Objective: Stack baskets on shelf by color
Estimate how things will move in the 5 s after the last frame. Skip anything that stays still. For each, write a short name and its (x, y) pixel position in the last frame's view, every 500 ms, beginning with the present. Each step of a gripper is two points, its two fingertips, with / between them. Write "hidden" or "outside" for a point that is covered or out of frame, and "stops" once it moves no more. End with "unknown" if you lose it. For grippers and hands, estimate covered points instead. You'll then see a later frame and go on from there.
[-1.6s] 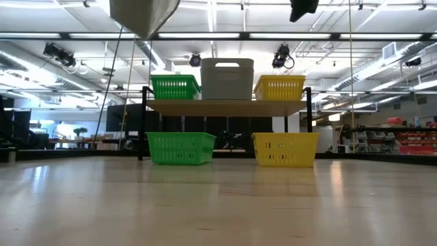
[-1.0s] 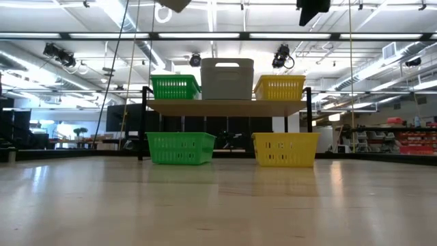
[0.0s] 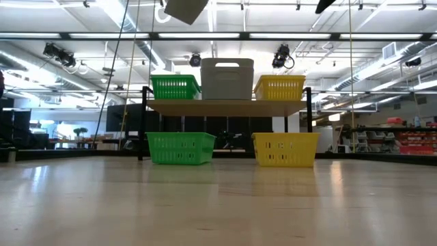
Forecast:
gray plastic bin: (188, 3) (206, 16) (220, 30) (219, 41) (218, 48) (219, 44) (220, 48) (222, 57) stops
robot's left gripper: outside outside (223, 23)/(223, 23) (224, 28)/(224, 28) (225, 36)/(225, 36) (224, 37)/(224, 36) (223, 29)/(223, 28) (219, 29)/(219, 29) (208, 5)/outside (196, 30)/(196, 25) (193, 46)/(191, 41)
robot's right gripper: outside/(318, 14) outside/(325, 12) outside/(335, 6) outside/(334, 6) outside/(334, 6) outside/(334, 6) outside/(334, 7) outside/(334, 6) stops

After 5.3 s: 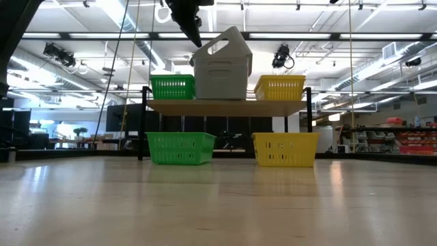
gray plastic bin: (222, 57) (222, 57) (223, 57) (222, 53) (219, 41) (215, 41) (216, 51) (219, 68) (219, 68) (219, 68) (225, 70)
robot's left gripper: (201, 46)/(198, 42) (201, 46)/(199, 42) (202, 53)/(202, 52) (201, 49)/(201, 49) (195, 40)/(195, 40) (190, 38)/(190, 38) (193, 38)/(192, 38) (196, 37)/(196, 37) (203, 36)/(202, 35) (204, 52)/(203, 51) (218, 54)/(218, 53)

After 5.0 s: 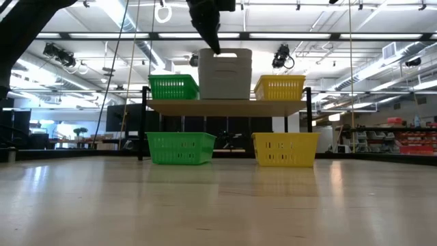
robot's left gripper: (218, 54)/(218, 53) (219, 54)/(219, 53) (217, 39)/(217, 39) (207, 52)/(207, 50) (209, 50)/(209, 48) (209, 45)/(210, 43) (201, 18)/(200, 14) (187, 39)/(184, 31) (173, 66)/(170, 60) (163, 115)/(159, 113) (166, 126)/(162, 126)
robot's right gripper: outside/(332, 4) outside/(332, 4) outside/(331, 4) outside/(332, 3) outside/(332, 3) outside/(332, 3) outside (313, 24)/(313, 41) (320, 18)/(323, 38) (354, 38)/(357, 52) (371, 30)/(375, 46)

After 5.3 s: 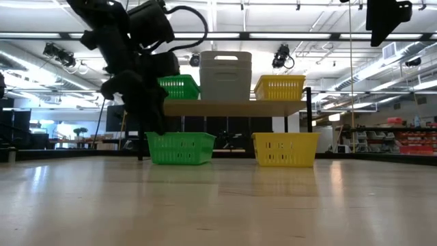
green plastic basket: (180, 148) (185, 131) (190, 114) (172, 64) (158, 25) (164, 34) (171, 42) (177, 55) (175, 70) (175, 74) (173, 77)
robot's left gripper: (166, 134)/(162, 134) (158, 138)/(158, 138) (169, 88)/(169, 88) outside outside (151, 16)/(151, 16) (163, 20)/(163, 20) (160, 46)/(160, 46) (164, 56)/(164, 56) (163, 61)/(162, 61) (163, 63)/(162, 63)
robot's right gripper: (370, 31)/(375, 46) (364, 34)/(369, 47) (363, 34)/(368, 47) (355, 32)/(359, 46) (339, 22)/(342, 38) (331, 19)/(335, 37) (331, 17)/(336, 36) (331, 20)/(338, 38) (334, 23)/(341, 40) (334, 23)/(341, 40) (330, 19)/(337, 37)

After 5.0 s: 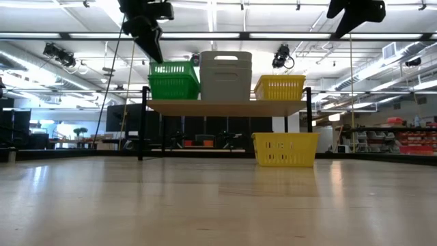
yellow plastic basket: (285, 149) (285, 149) (286, 148) (288, 147) (290, 145) (291, 124) (289, 73) (285, 40) (279, 63) (280, 70) (280, 71)
robot's left gripper: (163, 63)/(162, 63) (165, 56)/(165, 56) (164, 21)/(165, 18) (148, 0)/outside (147, 8)/(149, 1) (150, 5)/outside stops
robot's right gripper: (330, 19)/(337, 37) (328, 18)/(334, 37) (305, 59)/(305, 69) (281, 102)/(278, 108) (291, 147)/(287, 150) (301, 107)/(300, 107) outside (289, 32)/(289, 32) (282, 57)/(282, 57) (283, 65)/(282, 66) (283, 65)/(282, 66)

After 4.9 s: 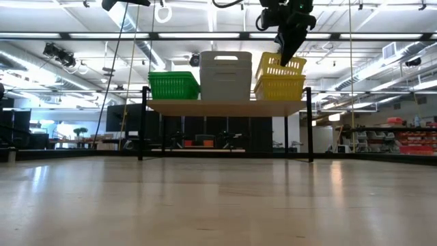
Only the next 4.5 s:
yellow plastic basket: (280, 70) (280, 79) (280, 85) stops
robot's left gripper: (151, 5)/outside (151, 5)/outside (152, 2)/outside outside outside outside (116, 24)/(116, 23) (111, 38)/(111, 38) (103, 24)/(103, 24) (115, 40)/(115, 40)
robot's right gripper: (283, 65)/(282, 66) (283, 65)/(282, 66) (293, 31)/(294, 35) outside outside (336, 19)/(336, 19) (329, 46)/(329, 46) (327, 64)/(327, 64) (332, 50)/(331, 51) (335, 58)/(335, 59)

